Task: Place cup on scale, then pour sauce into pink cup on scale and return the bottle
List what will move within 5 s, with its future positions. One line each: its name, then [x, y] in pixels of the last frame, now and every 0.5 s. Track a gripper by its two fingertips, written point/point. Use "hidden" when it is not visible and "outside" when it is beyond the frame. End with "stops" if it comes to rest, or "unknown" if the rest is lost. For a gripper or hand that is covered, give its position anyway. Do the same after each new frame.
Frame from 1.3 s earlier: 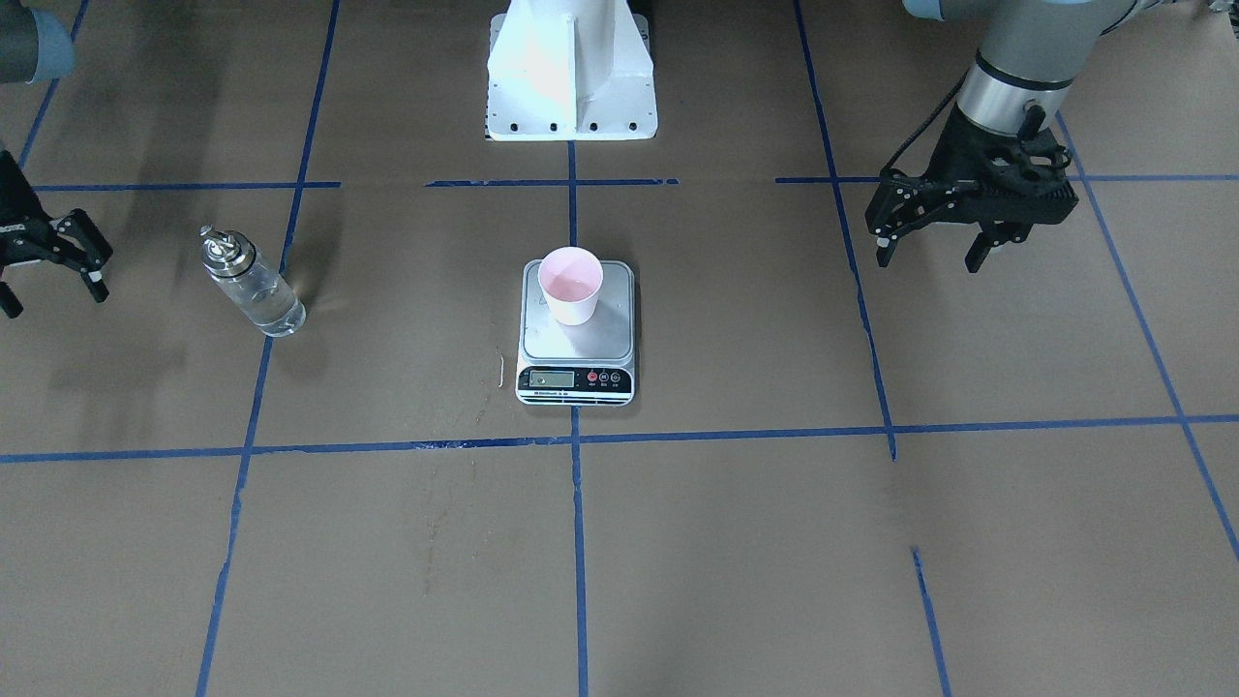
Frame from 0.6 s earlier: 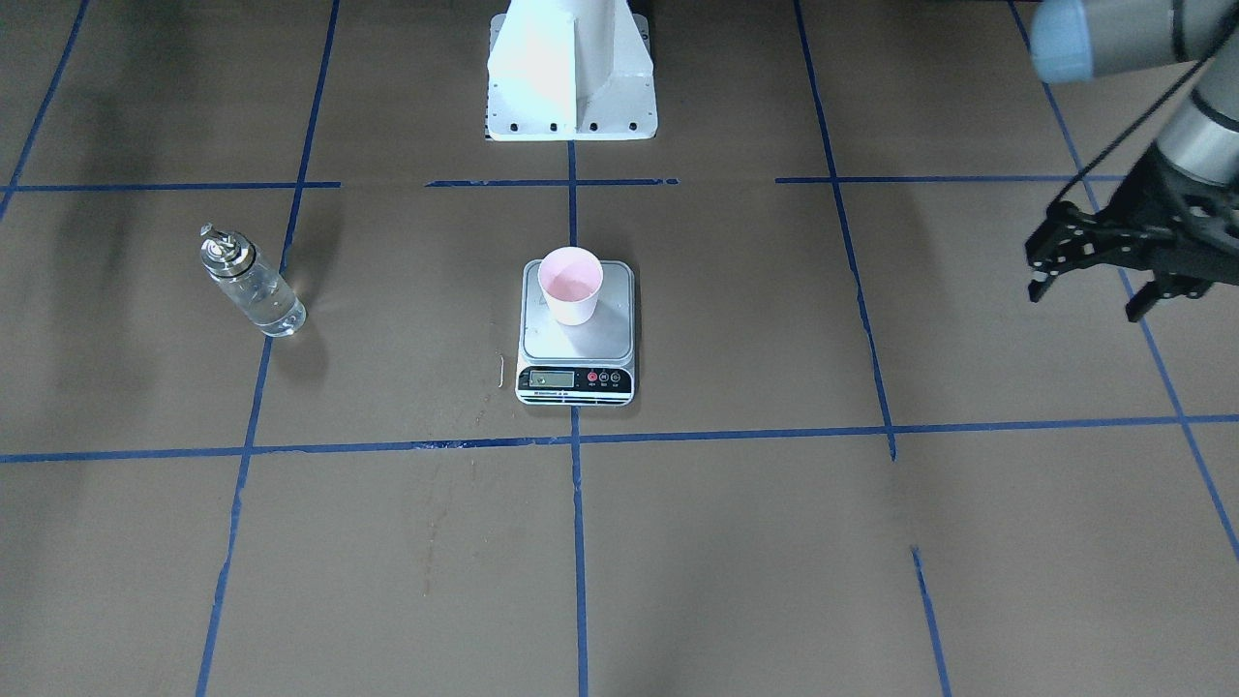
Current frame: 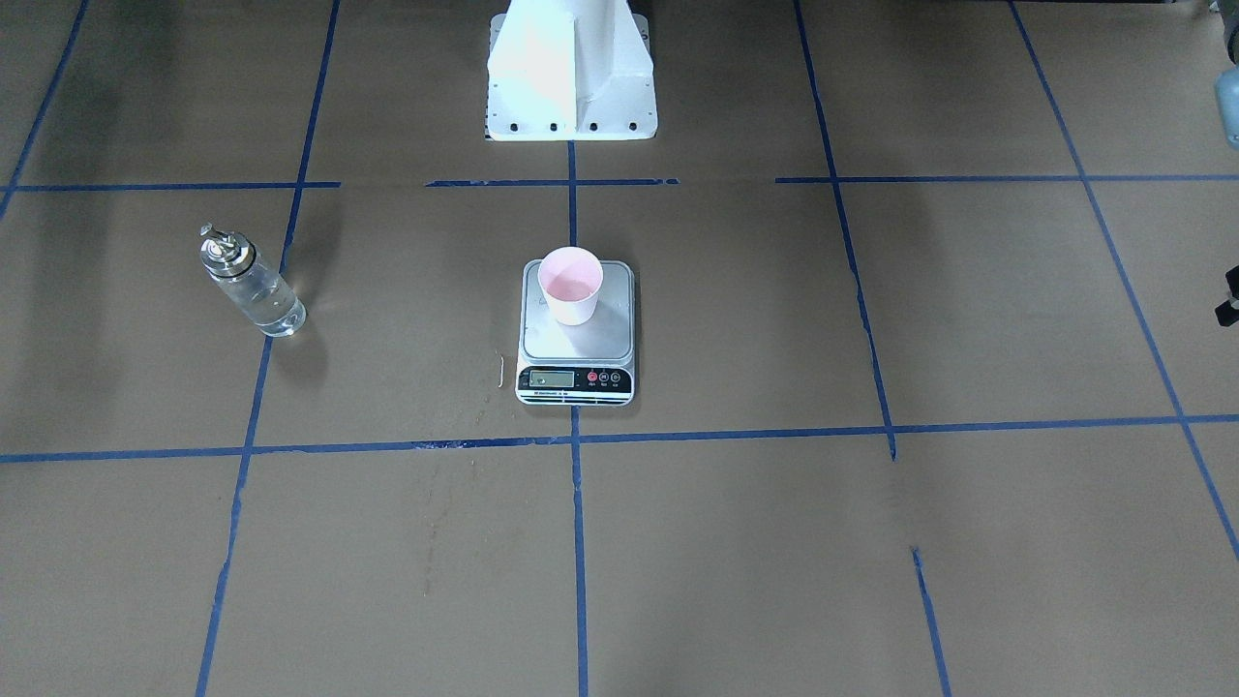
robot's left gripper: outside/[1223, 317] outside/[1233, 298] outside/[1232, 276] outside outside outside outside outside stops

